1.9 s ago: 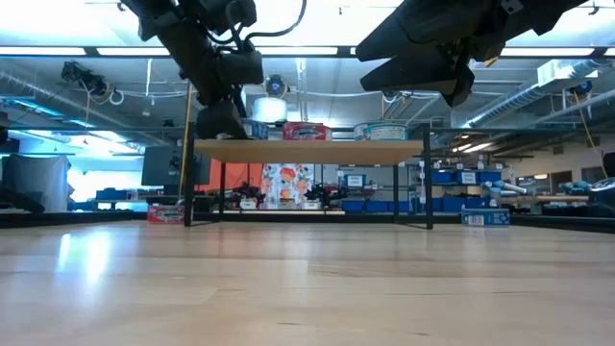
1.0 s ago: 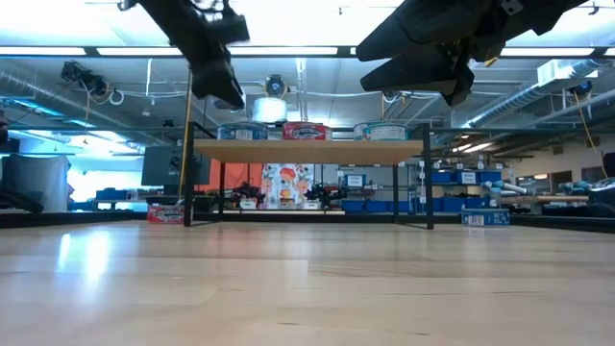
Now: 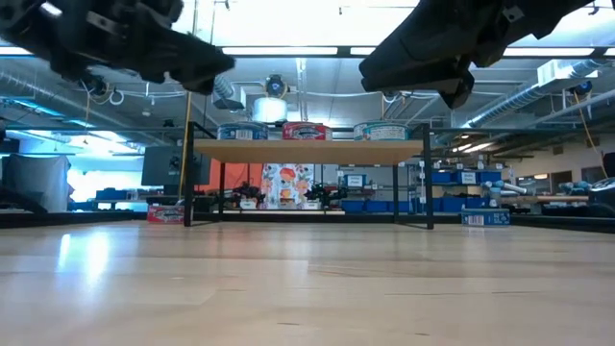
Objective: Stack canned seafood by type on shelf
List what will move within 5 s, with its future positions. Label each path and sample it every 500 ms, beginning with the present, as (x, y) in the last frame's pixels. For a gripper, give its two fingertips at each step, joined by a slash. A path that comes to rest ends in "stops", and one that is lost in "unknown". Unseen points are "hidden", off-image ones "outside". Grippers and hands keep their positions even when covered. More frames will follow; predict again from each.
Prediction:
robot's left gripper: (235, 62)/(219, 52) (228, 63)/(216, 54) (221, 63)/(220, 63) (221, 64)/(220, 63) (220, 68)/(219, 67) (218, 76)/(217, 75) (218, 76)/(217, 75) (218, 79)/(217, 78) (231, 131)/(230, 130) (229, 164)/(228, 164) (227, 156)/(225, 156)
robot's right gripper: (361, 75)/(363, 88) (353, 99)/(354, 105) outside outside outside outside outside outside outside outside outside

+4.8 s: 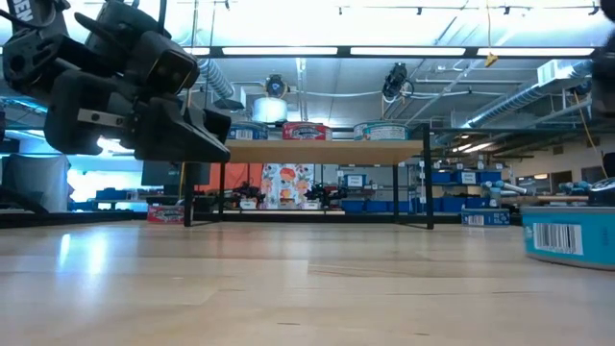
teal seafood can: (598, 237) (520, 237) (520, 237) (520, 237) (511, 237) (504, 236) (427, 235) (381, 232) (381, 232) (347, 228) (316, 225)
robot's left gripper: (226, 157)/(225, 157) (227, 156)/(225, 156) (227, 156)/(226, 156) (229, 157)/(228, 157) (229, 156)/(228, 156) (230, 156)/(229, 156) (233, 155)/(231, 155) (236, 158)/(235, 158) (258, 161)/(257, 161) (317, 199)/(317, 200) (315, 182)/(315, 183)
robot's right gripper: outside outside (599, 189)/(598, 190) (507, 199)/(507, 199) (457, 204)/(457, 204) (499, 201)/(499, 202) (421, 221)/(421, 222) (361, 138)/(361, 138) (486, 238)/(486, 238) (385, 236)/(385, 236) (373, 230)/(373, 230)

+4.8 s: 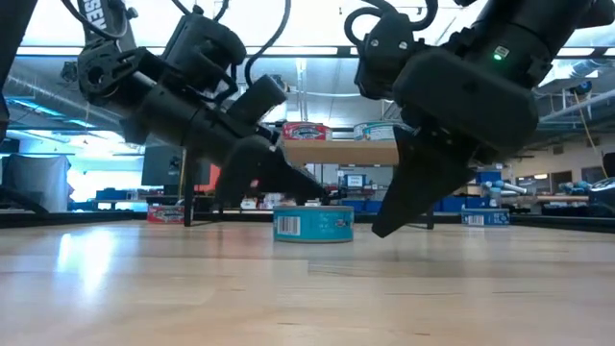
teal seafood can: (313, 224) (320, 226) (327, 228) (320, 220) (308, 205) (299, 195) (295, 195) (294, 196) (284, 196) (254, 195) (249, 194)
robot's left gripper: (322, 194)/(322, 195) (306, 220)/(306, 220) (313, 208)/(313, 209) (313, 217)/(313, 217) (312, 219)/(312, 219) (307, 224)/(307, 224) (302, 227)/(302, 227) (267, 209)/(266, 209) (197, 116)/(196, 116) (177, 134)/(177, 134) (181, 168)/(181, 168)
robot's right gripper: (379, 234)/(380, 234) (366, 226)/(366, 226) (367, 223)/(367, 222) (347, 217)/(348, 216) (334, 188)/(335, 188) (315, 157)/(316, 158) (306, 147)/(307, 148) (310, 152)/(311, 152) (327, 162)/(329, 162) (306, 126)/(315, 130) (259, 121)/(278, 129)

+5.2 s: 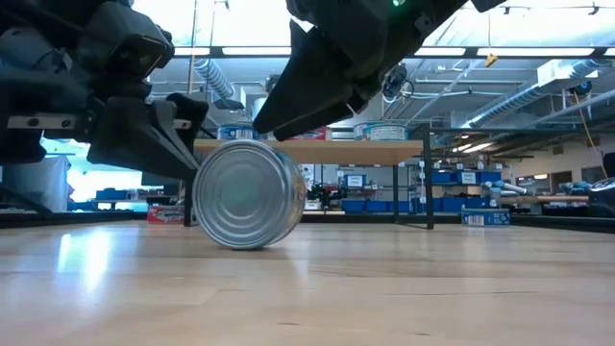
teal seafood can: (249, 194) (279, 195) (290, 195) (303, 166) (321, 118) (351, 82) (382, 101) (387, 109) (385, 110) (384, 113) (384, 118)
robot's right gripper: (259, 131)/(278, 138) (264, 132)/(288, 148) (292, 157)/(309, 165) (296, 160)/(305, 163) (323, 98)/(328, 93) (347, 60)/(347, 44) (382, 103)/(381, 88) (387, 126)/(388, 107) (390, 131)/(392, 109) (392, 108)/(402, 92) (388, 107)/(397, 95)

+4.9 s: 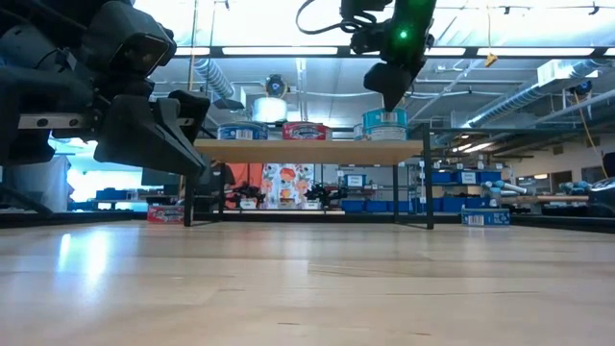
robot's left gripper: (199, 171)/(199, 171) (200, 170)/(199, 171) (217, 173)/(216, 173) (210, 104)/(210, 104) (172, 80)/(172, 80) (174, 112)/(174, 112) (177, 142)/(177, 142) (169, 178)/(169, 178) (161, 200)/(161, 200) (146, 210)/(146, 210) (141, 214)/(141, 214)
robot's right gripper: (388, 110)/(398, 97) (379, 97)/(381, 94) (323, 135)/(323, 135) (334, 136)/(335, 137) (333, 134)/(333, 135) stops

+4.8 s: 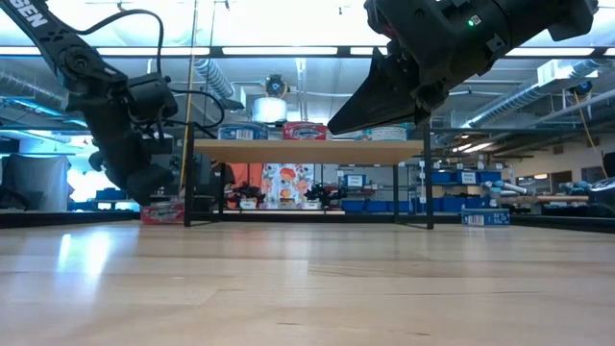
red tuna can: (162, 213) (152, 215) (150, 216) (151, 219) (152, 221) (153, 224) (220, 227) (288, 229) (307, 229) stops
robot's left gripper: (143, 214)/(143, 214) (133, 212)/(133, 212) (128, 213)/(128, 213) (114, 210)/(114, 210) (94, 213)/(94, 213) (136, 195)/(136, 195) (194, 213)/(194, 213) (291, 213)/(291, 213) (291, 110)/(291, 110) (262, 140)/(262, 140) (267, 174)/(267, 174)
robot's right gripper: (331, 131)/(331, 131) (331, 131)/(331, 131) (331, 131)/(331, 131) (330, 131)/(331, 131) (331, 131)/(331, 131) (329, 127)/(329, 127) (330, 125)/(330, 125) (341, 118)/(341, 118) (344, 117)/(344, 117) (338, 106)/(339, 109) (342, 148)/(342, 149)

